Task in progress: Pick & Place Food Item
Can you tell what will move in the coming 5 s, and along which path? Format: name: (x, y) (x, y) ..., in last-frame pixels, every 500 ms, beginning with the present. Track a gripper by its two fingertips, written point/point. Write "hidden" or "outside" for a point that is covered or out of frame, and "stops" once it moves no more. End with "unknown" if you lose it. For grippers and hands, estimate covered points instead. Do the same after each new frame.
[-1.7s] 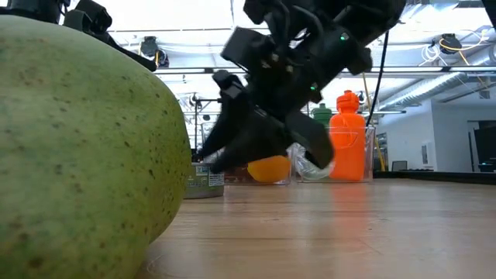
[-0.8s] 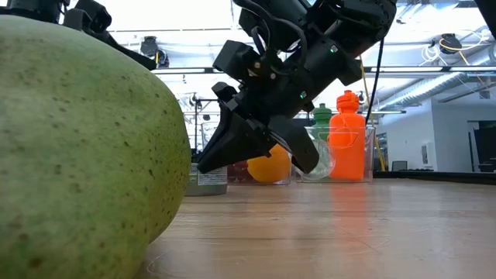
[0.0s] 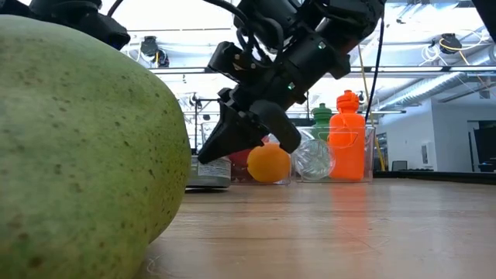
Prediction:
silver tin can: (201, 172) (202, 159) (202, 149) (198, 142) (195, 136) (193, 132) hidden hidden hidden hidden hidden
robot's left gripper: (168, 111)/(152, 115) (187, 130)/(167, 156) (194, 128)/(176, 155) (197, 130)/(186, 149) (195, 131)/(189, 143) (174, 106)/(171, 119) (111, 96)/(108, 104) (103, 128)/(102, 137) (102, 142)/(102, 151) (99, 142)/(94, 164) (107, 122)/(98, 141)
robot's right gripper: (201, 160)/(201, 160) (199, 150)/(199, 150) (195, 124)/(195, 124) (191, 119)/(191, 119) (190, 116)/(190, 116) (208, 70)/(206, 72) (283, 51)/(277, 55) (296, 34)/(290, 39) stops

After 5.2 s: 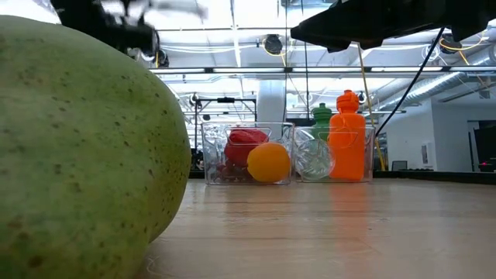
robot's left gripper: (131, 102)/(122, 121) (161, 17)/(143, 17) (151, 68)/(149, 66) (154, 85)/(153, 83) (154, 86)/(152, 84) (153, 86)/(152, 84) (94, 83)/(92, 81) outside outside outside outside
robot's right gripper: (296, 35)/(290, 40) (296, 35)/(290, 40) (300, 26)/(293, 33) (311, 9)/(302, 16) (311, 14)/(302, 20) stops

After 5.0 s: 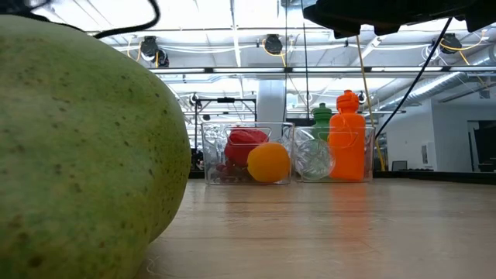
green apple: hidden hidden hidden hidden (212, 164) (255, 164) stops
robot's left gripper: outside (71, 210)/(64, 210) (115, 185)/(111, 184) (71, 138)/(59, 133) (165, 157)/(162, 155) (170, 122)/(166, 120) (135, 14)/(132, 12) (134, 54)/(132, 52) (132, 67)/(130, 65) (131, 64)/(129, 62) (130, 61)/(129, 59)
robot's right gripper: (311, 15)/(302, 21) (312, 17)/(302, 23) (312, 17)/(303, 23) (312, 15)/(302, 21) (312, 17)/(303, 23) (313, 19)/(303, 25) outside/(308, 7) (253, 47)/(248, 53) (258, 70)/(249, 77) (255, 92)/(247, 97) (244, 119)/(235, 119)

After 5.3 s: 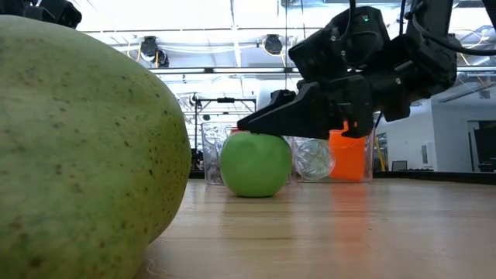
green apple: (255, 164) (254, 164) (253, 164) (250, 130) (285, 94) (335, 78) (346, 82) (321, 70) (262, 83) (246, 115) (243, 128)
robot's right gripper: (246, 132)/(238, 131) (245, 134)/(239, 133) (242, 134)/(241, 134) (226, 108)/(226, 108) (271, 42)/(271, 43) (330, 58)/(330, 58) (352, 65)/(352, 65) (315, 48)/(315, 48) (255, 58)/(255, 58) (242, 98)/(242, 98) (245, 115)/(245, 115)

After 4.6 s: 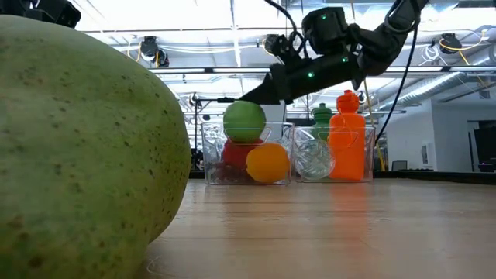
green apple: (244, 122) (243, 129) (236, 134) stops
robot's right gripper: (242, 104)/(242, 104) (245, 116)/(246, 116) (243, 83)/(249, 85) outside (346, 27)/(345, 28) (345, 34)/(345, 34) (345, 34)/(345, 35) (350, 44)/(350, 44) (364, 55)/(364, 55) stops

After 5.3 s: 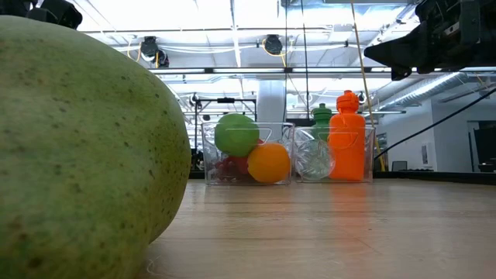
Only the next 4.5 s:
green apple: (236, 134) (236, 134) (236, 134) (236, 134) (236, 134) (236, 134) (236, 134) (234, 136) (223, 146) (221, 152)
blue salmon can: hidden hidden hidden hidden hidden hidden (403, 178) (334, 176) (267, 176) (269, 177)
robot's right gripper: (363, 56)/(363, 56) (373, 20)/(373, 20) (397, 2)/(397, 2) outside outside outside (372, 172)/(372, 172) (325, 172)/(325, 172) (256, 174)/(256, 174) (251, 162)/(251, 162)

